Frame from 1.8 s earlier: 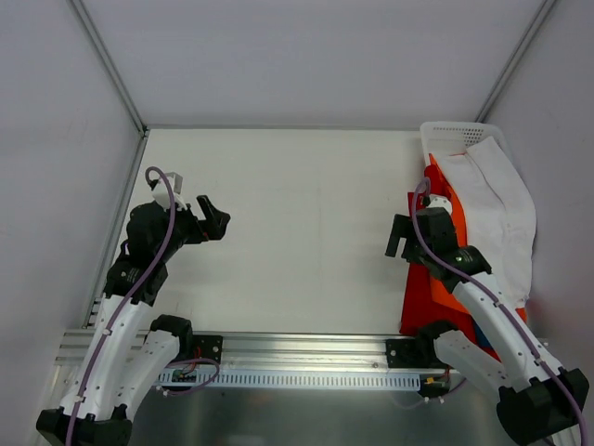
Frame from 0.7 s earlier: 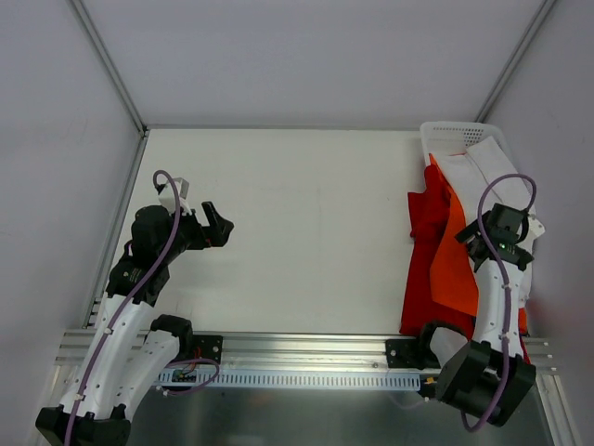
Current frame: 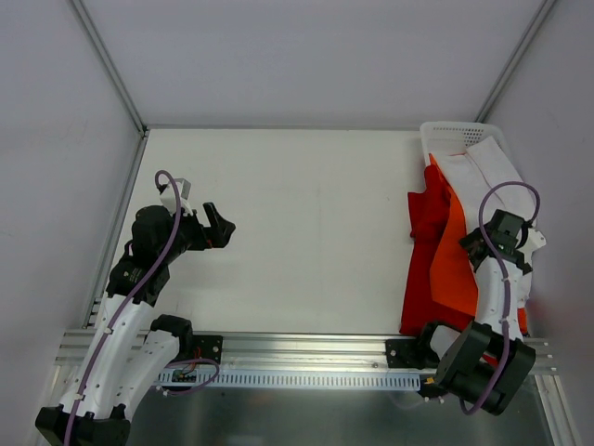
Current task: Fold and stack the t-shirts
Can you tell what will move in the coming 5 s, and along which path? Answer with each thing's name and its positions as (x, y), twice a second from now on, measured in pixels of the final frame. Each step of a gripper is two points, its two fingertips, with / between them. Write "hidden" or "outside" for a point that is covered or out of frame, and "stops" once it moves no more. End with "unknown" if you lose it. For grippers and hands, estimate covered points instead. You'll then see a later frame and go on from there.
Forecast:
white t-shirt: (497, 221) (497, 221) (497, 221) (460, 210) (350, 209) (292, 215) (299, 215) stops
robot's left gripper: (203, 225)/(234, 224) (205, 226)/(235, 225) (207, 226)/(237, 226) (207, 227)/(237, 226) (207, 227)/(237, 226) (206, 227)/(236, 227) (264, 254)/(289, 263) (268, 262)/(297, 269) (267, 255)/(296, 260) (263, 259)/(292, 264) (248, 253)/(278, 254)
robot's right gripper: (471, 249)/(491, 278) (461, 258)/(481, 286) (473, 272)/(473, 272) (473, 246)/(473, 246) (291, 159)/(291, 159) (269, 188)/(301, 184) (313, 227)/(346, 224) (366, 253)/(395, 265) (353, 237)/(379, 251) (359, 235)/(373, 244) (368, 243)/(368, 243)

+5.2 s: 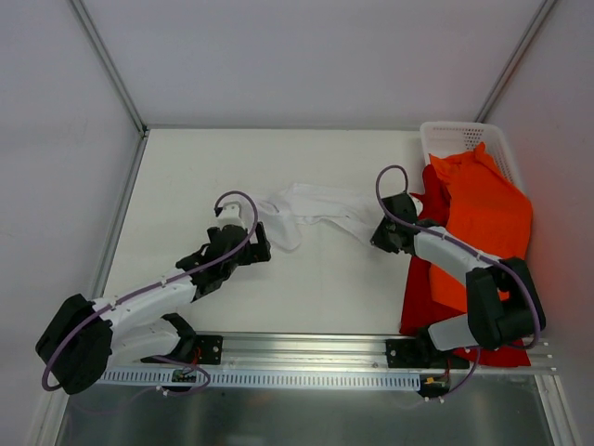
white t-shirt: (303, 213) (309, 217) (310, 221) (306, 229) (303, 237) (300, 251) (297, 266) (297, 266) (297, 266) (293, 263) (290, 261)
robot's left gripper: (238, 246)/(269, 244) (242, 246)/(270, 240) (267, 239)/(268, 238) (260, 219)/(261, 219) (232, 217)/(233, 217) (177, 234)/(209, 217) (227, 240)/(258, 231) (264, 251)/(278, 248) (275, 244)/(275, 244) (235, 205)/(267, 199) (224, 216)/(254, 206)
robot's right gripper: (375, 242)/(375, 242) (391, 236)/(391, 236) (394, 241)/(394, 241) (394, 244)/(394, 244) (405, 243)/(405, 243) (423, 245)/(423, 245) (415, 252)/(415, 252) (407, 253)/(407, 253) (406, 254)/(406, 254) (405, 253)/(405, 253) (398, 258)/(398, 258)

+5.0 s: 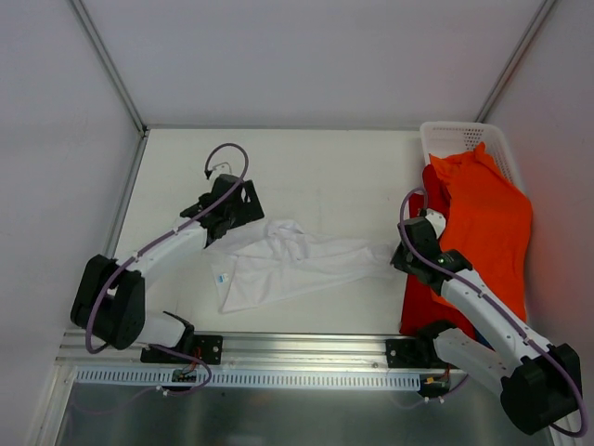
robot's left gripper: (228, 219)/(258, 210) (248, 251)/(277, 246) (264, 250)/(265, 250) (266, 212)/(267, 212) (241, 203)/(269, 196) (225, 189)/(256, 180) (230, 240)/(259, 234) (240, 235)/(268, 231) (252, 231)/(280, 230) (249, 224)/(278, 223) (248, 232)/(277, 231)
robot's right gripper: (398, 258)/(398, 258) (395, 260)/(395, 260) (396, 259)/(396, 259) (392, 259)/(392, 259) (386, 252)/(386, 252) (383, 253)/(383, 253) (388, 255)/(388, 255) stops

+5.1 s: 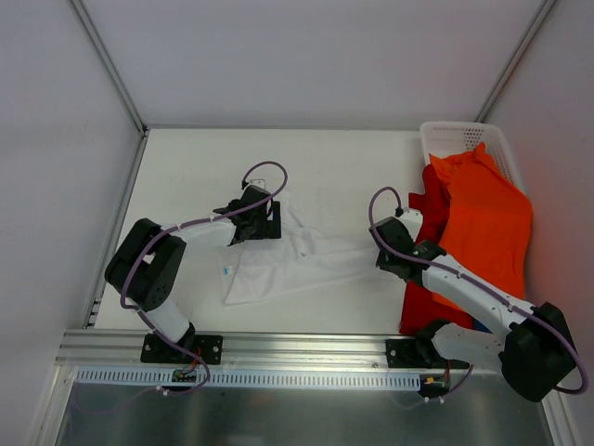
robot's left gripper: (248, 232)/(277, 232) (253, 233)/(281, 233) (259, 235)/(285, 236) (260, 235)/(279, 236) (258, 233)/(273, 233) (257, 234)/(268, 234) (257, 233)/(264, 233) (258, 233)/(261, 233) (256, 230)/(258, 230) stops

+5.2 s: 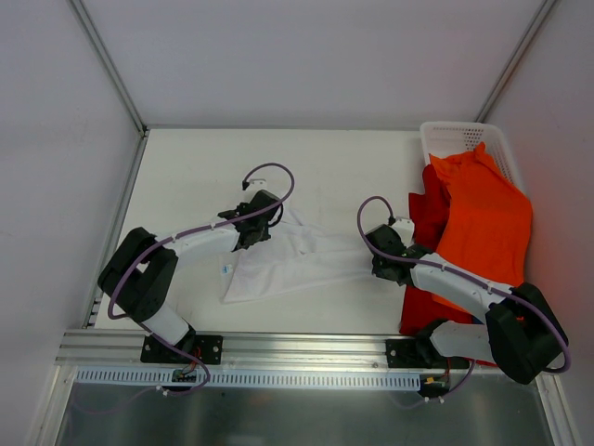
robot's left gripper: (253, 230)/(259, 230) (250, 228)/(257, 228) (249, 230)/(256, 231) (251, 226)/(252, 226) (241, 209)/(242, 209) (222, 209)/(248, 209) (237, 222)/(255, 224) (256, 242)/(272, 245) (253, 243)/(268, 245) (241, 242)/(256, 243) (243, 245)/(257, 246)
robot's right gripper: (384, 269)/(384, 269) (383, 269)/(383, 269) (383, 270)/(383, 270) (383, 269)/(383, 269) (388, 254)/(388, 254) (413, 247)/(413, 247) (424, 267)/(424, 267) (418, 282)/(418, 282) stops

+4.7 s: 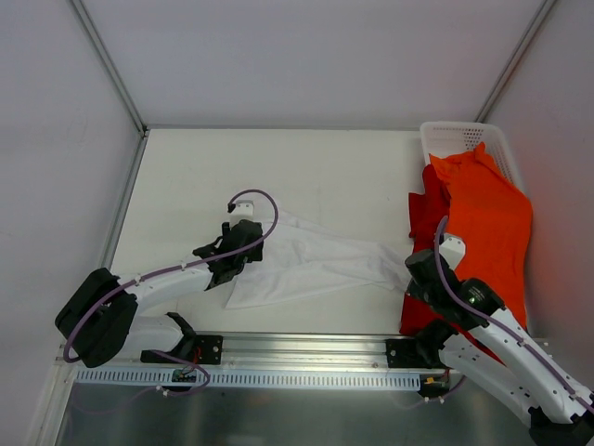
white t-shirt: (303, 261) (303, 261) (303, 261) (303, 261) (303, 261) (304, 258) (307, 258) (305, 285) (310, 293) (315, 301) (296, 262)
robot's left gripper: (241, 244)/(257, 244) (244, 245)/(259, 246) (244, 258)/(259, 259) (237, 261)/(251, 260) (241, 263)/(247, 262) (246, 258)/(247, 258) (240, 219)/(240, 219) (174, 301)/(174, 303) (105, 422)/(105, 423) (249, 181)/(250, 181) (246, 177)/(247, 177)
robot's right gripper: (415, 283)/(415, 283) (415, 283)/(415, 283) (414, 283)/(414, 283) (414, 283)/(414, 283) (414, 283)/(414, 283) (415, 283)/(415, 283) (420, 238)/(420, 238) (433, 267)/(433, 267) (484, 312)/(484, 312) (400, 200)/(400, 200) (384, 213)/(384, 213)

